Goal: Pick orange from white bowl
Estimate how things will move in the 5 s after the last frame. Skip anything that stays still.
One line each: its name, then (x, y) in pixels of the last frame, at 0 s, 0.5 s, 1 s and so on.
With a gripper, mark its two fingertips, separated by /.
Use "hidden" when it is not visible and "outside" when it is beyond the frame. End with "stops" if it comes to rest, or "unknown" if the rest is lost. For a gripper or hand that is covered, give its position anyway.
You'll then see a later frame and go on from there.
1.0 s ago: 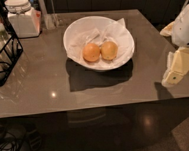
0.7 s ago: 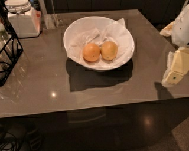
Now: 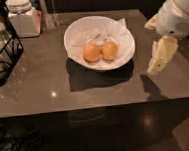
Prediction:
robot gripper: (151, 72)/(146, 27) (137, 66)/(132, 26) (133, 62)/(130, 23) (127, 56)/(124, 23) (120, 50)/(119, 27) (114, 48)/(113, 31) (111, 51)/(109, 33) (107, 55)/(104, 35) (106, 56)/(103, 35) (106, 57)/(104, 37) (106, 60)/(105, 41)

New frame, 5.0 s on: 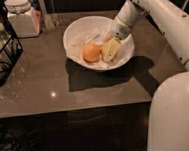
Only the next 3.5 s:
yellowish orange: (109, 51) (109, 51) (109, 52) (109, 51) (110, 48) (115, 38) (125, 38) (134, 41)
robot gripper: (106, 60)/(105, 41) (106, 62)/(105, 43) (106, 61)/(105, 45) (106, 59)/(106, 44) (107, 55)/(107, 40) (112, 48)/(112, 29) (121, 50)/(121, 29) (128, 54)/(129, 31)

